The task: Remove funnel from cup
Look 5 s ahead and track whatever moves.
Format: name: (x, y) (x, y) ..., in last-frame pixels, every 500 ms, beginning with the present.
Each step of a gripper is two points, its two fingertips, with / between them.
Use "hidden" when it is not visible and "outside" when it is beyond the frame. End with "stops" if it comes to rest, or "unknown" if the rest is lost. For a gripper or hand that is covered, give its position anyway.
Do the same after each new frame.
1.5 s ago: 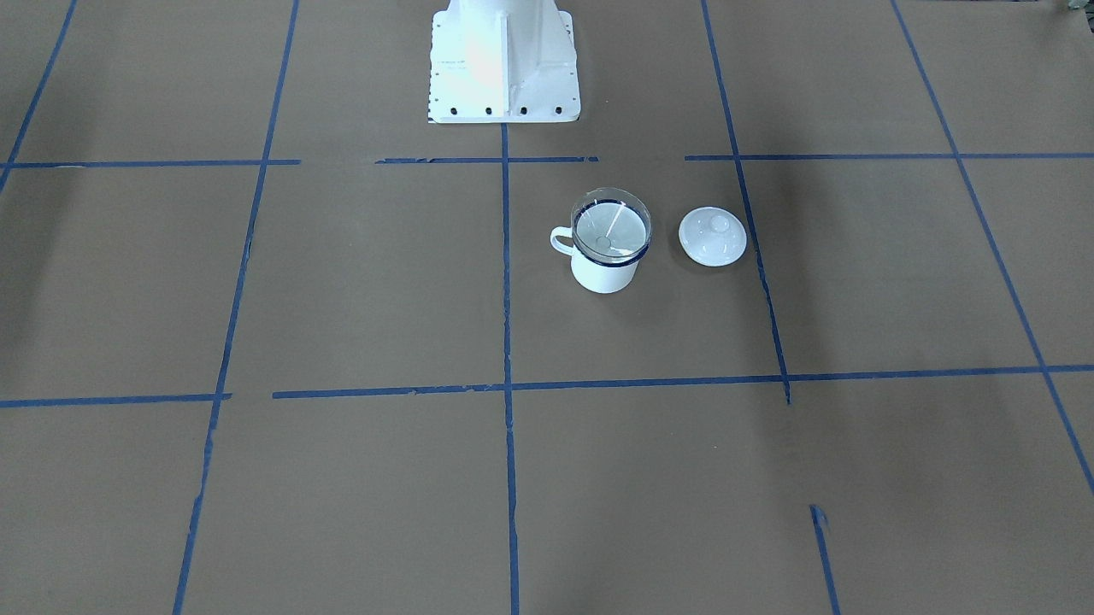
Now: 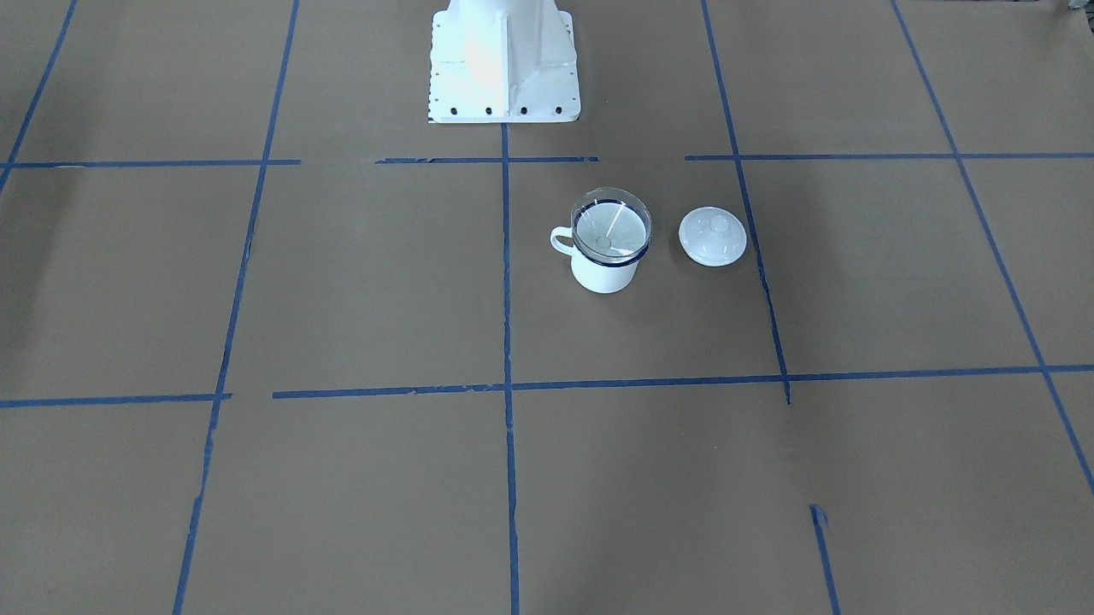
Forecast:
clear plastic funnel: (610, 231) (610, 231) (610, 231) (610, 231) (610, 231) (611, 230) (612, 229) (614, 229) (638, 216) (660, 236) (675, 359)
robot's left gripper: outside outside/(1086, 275) (871, 295)/(803, 289) (672, 248)/(610, 251) (611, 223)/(552, 234) (604, 226)/(548, 237) (586, 231)/(565, 235) (576, 223)/(574, 224) (588, 194)/(585, 194) (627, 223)/(624, 223) (664, 356)/(663, 357)

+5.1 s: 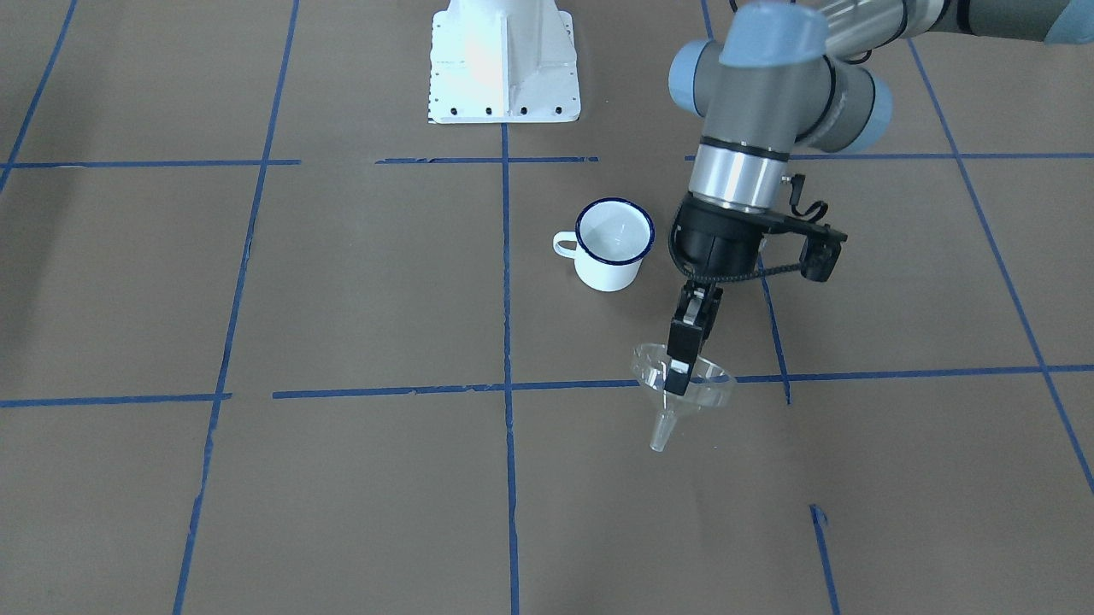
clear plastic funnel: (679, 386) (703, 420) (727, 453) (735, 465) stops
robot's left gripper: (674, 390)/(674, 392) (726, 479)/(726, 480) (734, 473)/(733, 474) (735, 458)/(727, 477) (747, 400)/(719, 416) (797, 317)/(745, 314) (830, 258)/(769, 257) (775, 229)/(715, 224) (758, 231)/(702, 231) (751, 232)/(695, 232) (749, 235)/(694, 235)

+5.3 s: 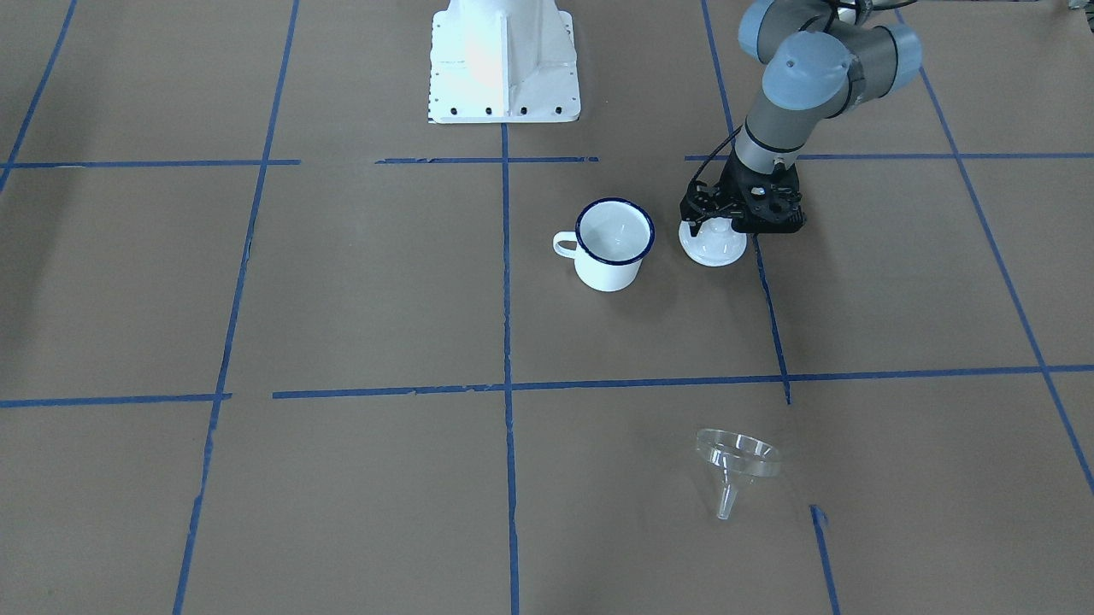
white round lid: (713, 236) (713, 235) (713, 233) (712, 231) (695, 220) (679, 208) (659, 206) (636, 216) (623, 221) stops
robot's left gripper: (748, 234)/(693, 234) (746, 233)/(692, 232) (728, 235)/(706, 235) (728, 231)/(709, 231) (730, 229)/(711, 229) (720, 216)/(699, 218) (666, 196)/(643, 198) (650, 212)/(628, 214) (640, 221)/(618, 223) stops

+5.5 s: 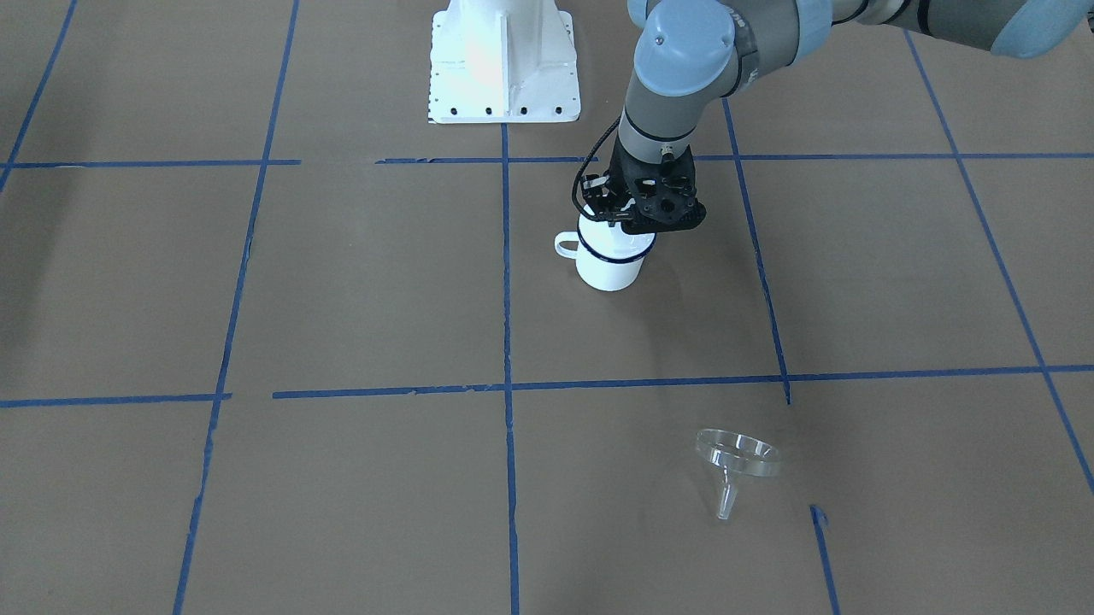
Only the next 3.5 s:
robot's left gripper: (632, 221)/(614, 223) (658, 216)/(597, 221) (757, 234)/(686, 230) (1028, 255)/(949, 243) outside outside outside outside

